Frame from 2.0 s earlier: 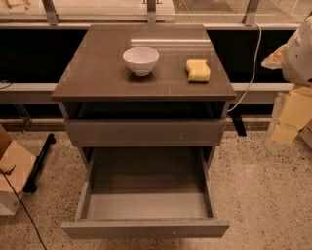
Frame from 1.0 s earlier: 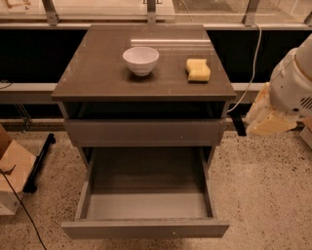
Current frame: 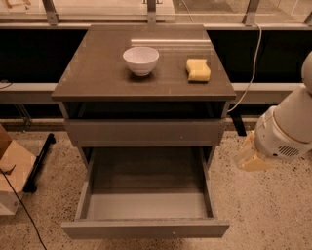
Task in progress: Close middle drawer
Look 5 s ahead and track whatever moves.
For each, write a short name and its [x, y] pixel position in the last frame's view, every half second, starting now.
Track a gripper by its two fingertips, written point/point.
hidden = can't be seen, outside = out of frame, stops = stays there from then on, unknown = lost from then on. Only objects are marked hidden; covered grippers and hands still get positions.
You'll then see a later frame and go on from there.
robot gripper: [236, 159]/[239, 166] [230, 168]/[233, 174] [225, 176]/[228, 183] [219, 185]/[222, 192] [213, 196]/[216, 203] [209, 205]/[211, 211] [205, 217]/[208, 223] [201, 219]/[204, 226] [197, 223]/[199, 230] [192, 228]/[194, 234] [188, 232]/[190, 238]

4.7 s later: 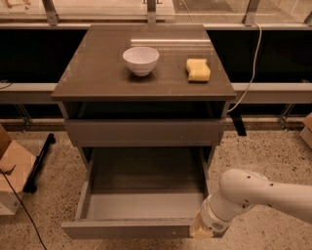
grey middle drawer: [146, 191] [146, 190] [146, 186] [146, 185] [147, 181] [147, 176] [147, 169] [147, 165] [147, 160] [147, 156] [147, 153]
robot gripper: [190, 229]/[192, 236] [187, 232]/[189, 238] [184, 230]/[186, 236] [183, 229]/[185, 235] [180, 224]/[182, 229] [178, 222]/[181, 227] [175, 214]/[177, 220] [171, 205]/[173, 210] [170, 200]/[172, 205] [166, 195]/[168, 200] [162, 191]/[164, 195]

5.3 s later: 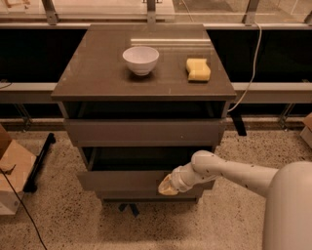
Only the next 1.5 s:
grey middle drawer: [147, 150] [147, 146] [147, 143] [147, 140]
robot gripper: [159, 188]/[161, 192] [158, 185]/[160, 189] [159, 176]/[161, 198] [161, 167]/[162, 208]

